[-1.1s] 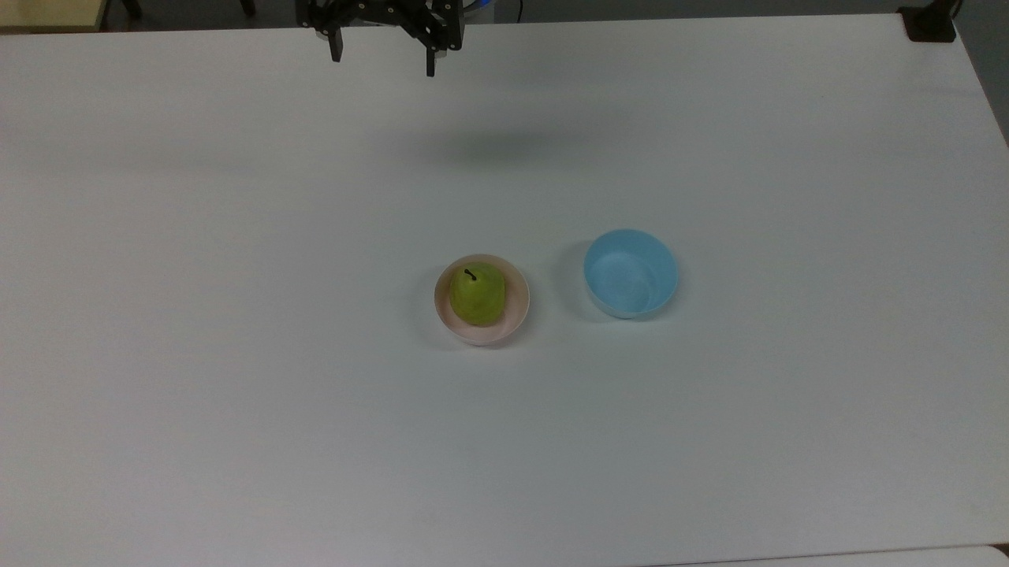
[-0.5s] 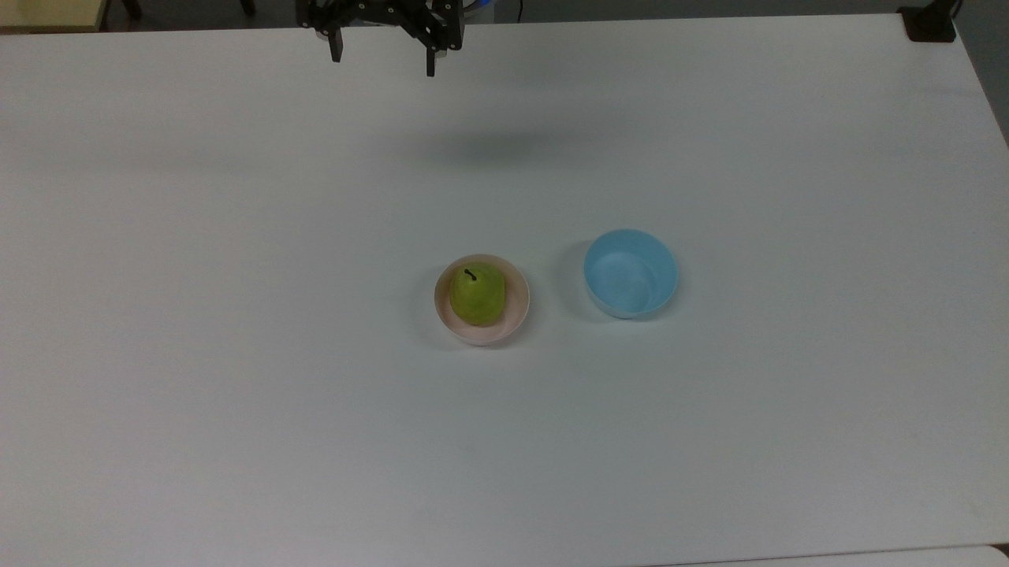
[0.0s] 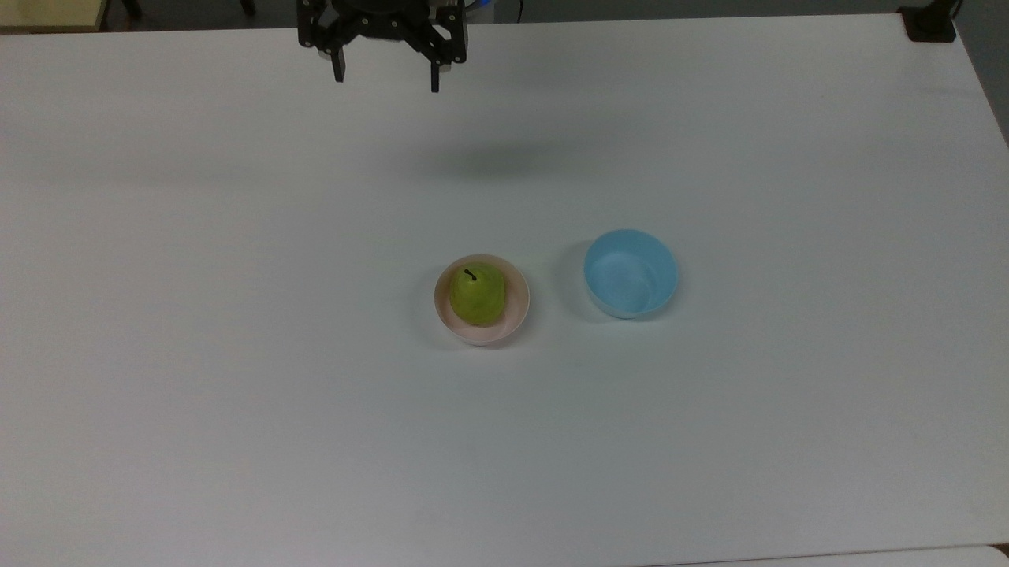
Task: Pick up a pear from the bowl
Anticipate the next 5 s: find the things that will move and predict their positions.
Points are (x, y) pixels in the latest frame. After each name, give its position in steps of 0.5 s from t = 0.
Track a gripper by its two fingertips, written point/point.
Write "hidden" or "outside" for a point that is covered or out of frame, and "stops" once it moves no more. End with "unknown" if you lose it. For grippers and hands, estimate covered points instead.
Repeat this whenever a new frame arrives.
green pear: (478, 294) (478, 294) (478, 294) (478, 294) (478, 294) (478, 294) (478, 295) (480, 296) (479, 292) (430, 282) (361, 292)
gripper: (344, 78)/(430, 86) (385, 129)/(468, 132) (411, 174)/(491, 173) (438, 220)/(513, 216) (442, 254)/(513, 250) (447, 282)/(509, 277) (452, 297)/(507, 292) (458, 299)/(503, 295) (458, 296)/(504, 293) (418, 278)/(468, 278) (310, 285)/(360, 289)

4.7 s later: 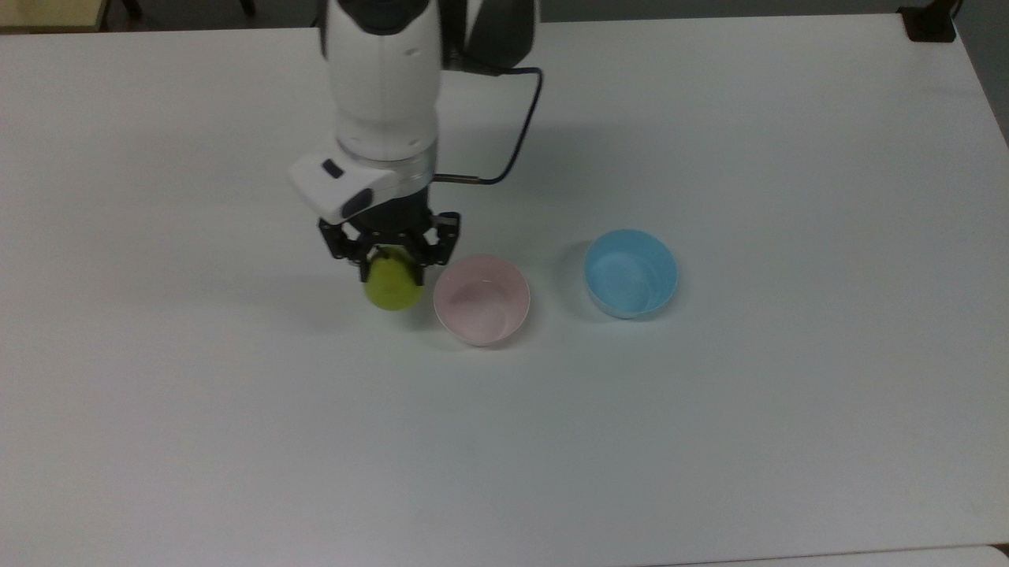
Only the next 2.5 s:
green pear: (393, 279) (332, 303) (293, 320) stops
gripper: (365, 277)/(415, 280) (280, 303)/(329, 309) (264, 319)/(317, 326) (250, 291)/(328, 300) (331, 173)/(414, 187) (380, 67)/(465, 82)

